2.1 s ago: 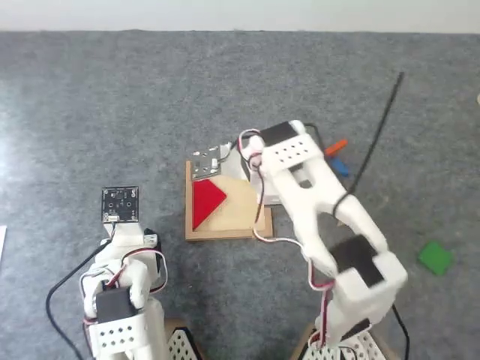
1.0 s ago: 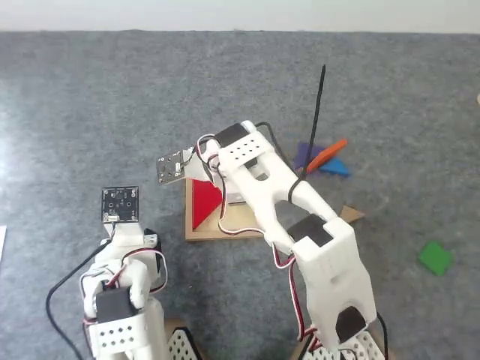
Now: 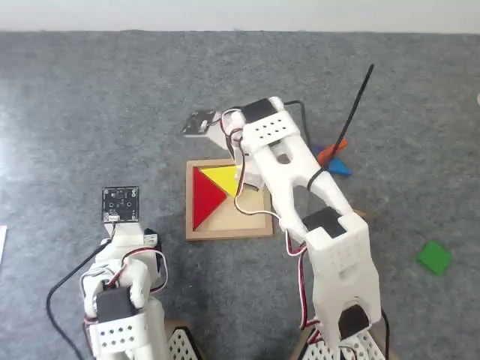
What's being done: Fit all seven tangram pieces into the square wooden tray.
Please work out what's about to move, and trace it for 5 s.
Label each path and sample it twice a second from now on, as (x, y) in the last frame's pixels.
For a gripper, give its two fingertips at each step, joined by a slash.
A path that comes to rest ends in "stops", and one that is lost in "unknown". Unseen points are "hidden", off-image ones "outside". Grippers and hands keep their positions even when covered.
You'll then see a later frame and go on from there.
right gripper: (257, 187)/(260, 177) (266, 178)/(271, 170) (275, 170)/(281, 162) (303, 182)/(310, 174) (326, 192)/(336, 185) (323, 175)/(337, 172) (320, 159)/(338, 160) (316, 152)/(335, 159) (319, 160)/(335, 166) (326, 165)/(338, 168) (329, 163)/(341, 164)

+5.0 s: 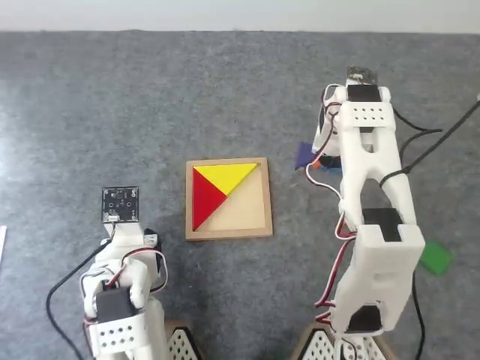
yellow triangle: (226, 176) (226, 176) (226, 176) (226, 176) (226, 176) (226, 176) (226, 176) (226, 176) (226, 176) (230, 177) (237, 177)
orange parallelogram: (329, 155) (330, 154) (329, 153) (313, 160) (286, 173) (257, 188) (257, 187) (255, 187) (254, 189) (255, 192) (259, 193)
right gripper: (329, 163)/(341, 164) (322, 148)/(339, 157) (323, 143)/(337, 151) (309, 148)/(321, 151) (279, 162)/(291, 162) (250, 181)/(261, 178) (250, 180)/(261, 178) (248, 178)/(259, 177) (247, 180)/(259, 180) (247, 180)/(262, 180) (248, 179)/(267, 178)

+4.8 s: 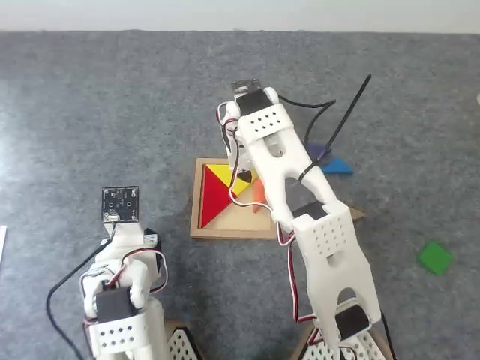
right gripper: (247, 178)/(267, 178) (249, 180)/(266, 179) (252, 182)/(266, 181) (254, 184)/(265, 182) (264, 175)/(274, 174) (273, 166)/(283, 165) (262, 180)/(272, 178) (266, 182)/(276, 179) (293, 166)/(304, 164) (355, 189)/(367, 191) (337, 180)/(346, 176)

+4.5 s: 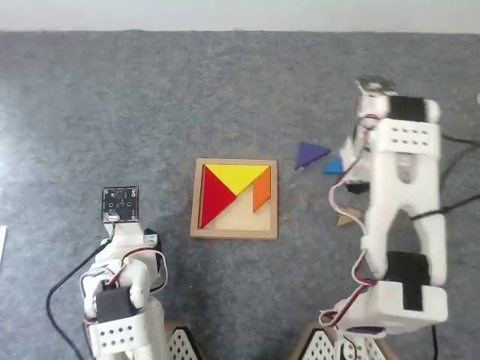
purple triangle: (310, 155) hidden hidden hidden (310, 157) hidden (304, 175) hidden hidden (299, 182) (299, 182)
right gripper: (355, 189)/(367, 191) (337, 180)/(346, 176) (319, 171)/(326, 161) (304, 164)/(310, 149) (307, 169)/(310, 156) (308, 177)/(312, 164) (307, 181)/(311, 169) (302, 188)/(305, 174) (300, 189)/(303, 175) (300, 188)/(303, 175) (302, 180)/(305, 170)

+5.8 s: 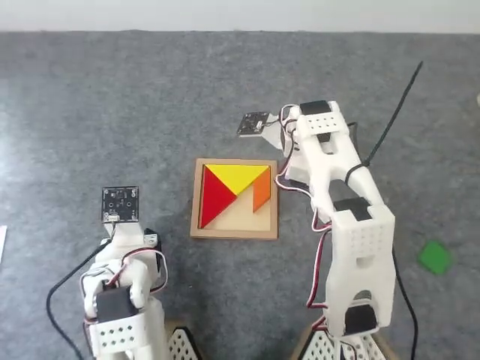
purple triangle: (299, 180) hidden (297, 169) (281, 182) (265, 195) hidden hidden hidden hidden (279, 197) (279, 214)
right gripper: (301, 186)/(304, 176) (304, 180)/(308, 171) (297, 176)/(301, 167) (278, 186)/(284, 178) (259, 196)/(266, 189) (250, 200)/(257, 193) (251, 208)/(257, 200) (260, 200)/(267, 192) (270, 192)/(277, 185) (276, 193)/(283, 186) (275, 210)/(283, 202)

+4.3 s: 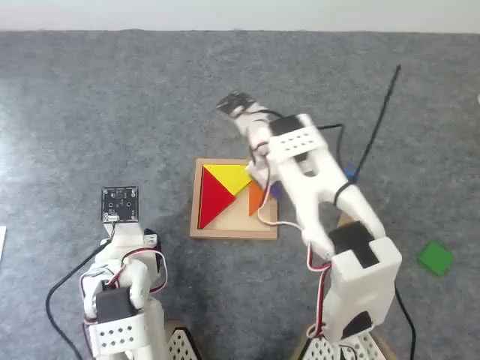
purple triangle: (279, 190) (279, 207) (279, 224) (276, 229) (270, 224) stops
right gripper: (276, 187)/(283, 180) (275, 203)/(283, 196) (274, 219)/(282, 212) (276, 229)/(284, 220) (281, 234)/(287, 224) (284, 235)/(288, 221) (287, 234)/(288, 215) (289, 237)/(288, 211) (290, 238)/(288, 207) (292, 239)/(290, 207) (291, 239)/(290, 214)

